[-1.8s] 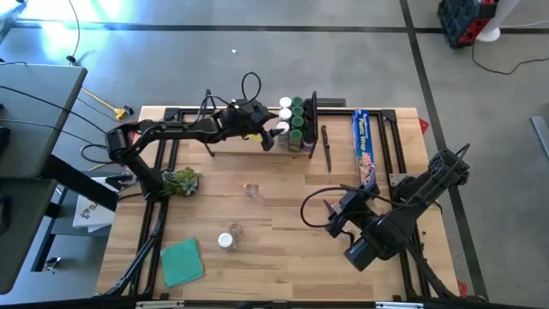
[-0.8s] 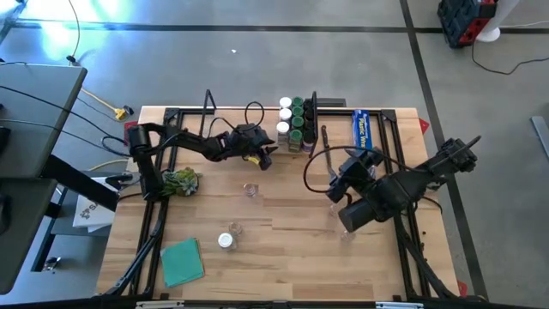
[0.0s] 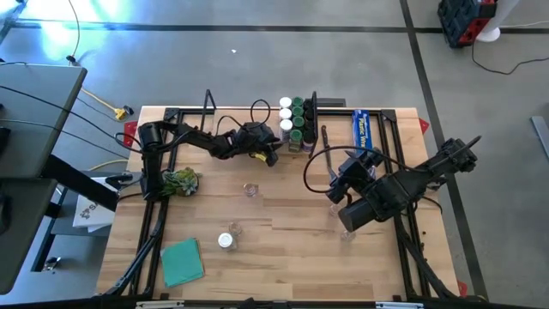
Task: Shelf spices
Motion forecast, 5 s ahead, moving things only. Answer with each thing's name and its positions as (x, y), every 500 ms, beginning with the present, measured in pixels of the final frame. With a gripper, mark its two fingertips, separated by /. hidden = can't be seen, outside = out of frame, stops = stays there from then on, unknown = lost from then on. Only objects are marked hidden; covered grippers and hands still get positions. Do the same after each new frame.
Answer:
robot's left gripper: (280, 140)/(282, 144) (282, 147)/(284, 151) (284, 142)/(285, 144) (285, 138)/(285, 139) (284, 136)/(284, 137) (267, 123)/(267, 123) (277, 116)/(277, 116) (273, 122)/(273, 122) (235, 161)/(235, 161) (233, 179)/(233, 179) (234, 181)/(234, 181)
robot's right gripper: (329, 167)/(345, 152) (329, 167)/(345, 152) (329, 168)/(345, 153) (330, 168)/(345, 152) (330, 169)/(345, 153) (330, 172)/(345, 156) (330, 171)/(345, 155) (330, 173)/(343, 156) (303, 189)/(302, 170) (285, 146)/(286, 143) (293, 140)/(294, 139)

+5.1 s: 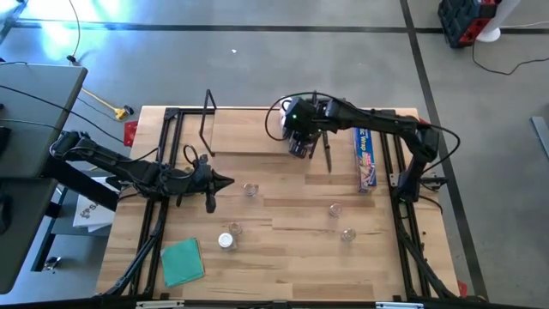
robot's left gripper: (234, 180)/(234, 180) (235, 180)/(235, 180) (235, 180)/(235, 180) (235, 173)/(235, 173) (234, 168)/(234, 168) (234, 168)/(234, 168) (234, 172)/(234, 172) (234, 177)/(234, 177) (229, 199)/(229, 199) (209, 236)/(208, 239) (217, 231)/(208, 247)
robot's right gripper: (294, 138)/(294, 137) (296, 138)/(296, 137) (297, 137)/(297, 136) (279, 147)/(279, 146) (283, 147)/(283, 146) (285, 143)/(285, 142) (283, 145)/(283, 144) (348, 133)/(349, 131) (335, 162)/(339, 152) (311, 188)/(315, 177) (311, 198)/(315, 188)

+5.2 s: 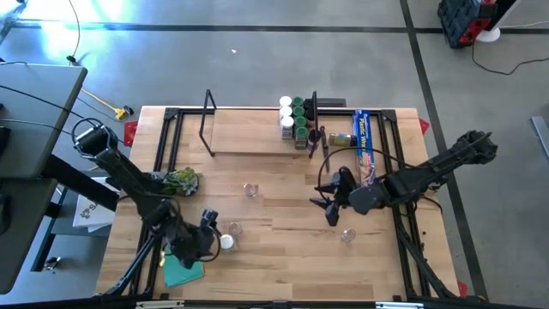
white-capped spice jar: (228, 243) (229, 245) (226, 244) (221, 245) (219, 245) (216, 245) (218, 243) (237, 233) (255, 223) (270, 215) (285, 207)
robot's left gripper: (222, 237)/(214, 254) (241, 236)/(238, 254) (238, 241)/(234, 253) (229, 240)/(225, 252) (231, 249)/(231, 250) (212, 238)/(211, 242) (208, 238)/(207, 255) (217, 238)/(216, 249) (265, 212)/(264, 223) (291, 193)/(288, 207) (281, 193)/(278, 209)
robot's right gripper: (310, 199)/(314, 189) (310, 201)/(314, 191) (312, 209)/(316, 198) (313, 209)/(316, 198) (313, 209)/(316, 198) (313, 208)/(316, 197) (313, 207)/(316, 196) (313, 208)/(316, 196) (313, 208)/(316, 197) (318, 214)/(322, 203) (310, 206)/(314, 196)

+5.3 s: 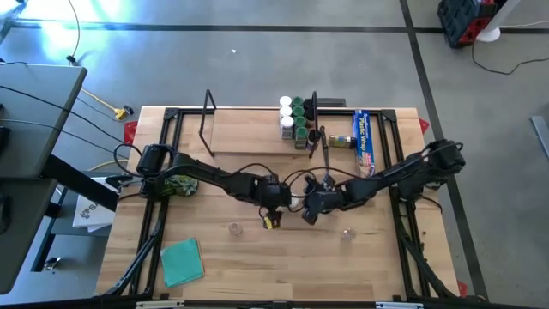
white-capped spice jar: (293, 202) (296, 200) (297, 199) (296, 199) (295, 200) (287, 155) (285, 142) stops
robot's left gripper: (281, 196)/(282, 212) (277, 179)/(278, 194) (244, 171)/(249, 185) (220, 167)/(228, 180) (222, 162)/(230, 176) (223, 162)/(231, 176) (225, 162)/(233, 176) stops
robot's right gripper: (301, 201)/(306, 193) (302, 222)/(305, 215) (296, 205)/(295, 195) (299, 203)/(291, 184) (296, 203)/(292, 190) (281, 151)/(283, 141) (280, 141)/(283, 131) (282, 140)/(286, 131) (283, 139)/(288, 128) (284, 134)/(288, 123) (284, 147)/(285, 143)

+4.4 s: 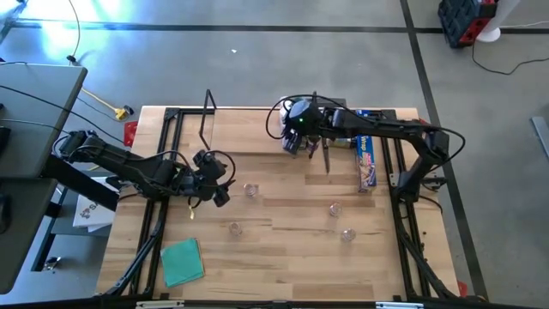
robot's right gripper: (284, 131)/(288, 121) (284, 148)/(285, 143) (281, 143)/(282, 138) (324, 123)/(326, 118) (345, 147)/(349, 135) (321, 143)/(324, 138) (318, 140)/(320, 137) (321, 131)/(323, 128) (335, 139)/(337, 136) (344, 149)/(347, 137) (347, 166)/(350, 154)

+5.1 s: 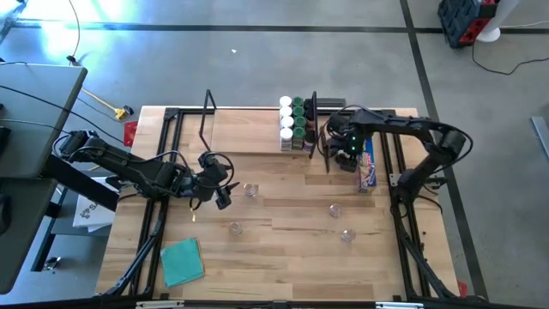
black-capped jar of yellowish spice: (341, 143) (340, 146) (339, 145) (338, 142) (338, 144) (334, 160) (308, 187) (290, 200) (289, 199) stops
robot's left gripper: (233, 167)/(240, 182) (232, 164)/(239, 178) (233, 163)/(240, 177) (233, 163)/(240, 177) (233, 163)/(240, 178) (239, 172)/(244, 187) (277, 187)/(278, 204) (297, 192)/(297, 208) (295, 197)/(295, 208) (291, 195)/(292, 205) (294, 193)/(293, 203)
robot's right gripper: (348, 167)/(351, 155) (342, 165)/(351, 154) (341, 154)/(353, 147) (341, 156)/(351, 147) (344, 157)/(352, 151) (351, 176)/(358, 169) (323, 208)/(327, 199) (305, 206)/(308, 197) (301, 209)/(304, 200) (316, 203)/(317, 186) (296, 198)/(301, 183)

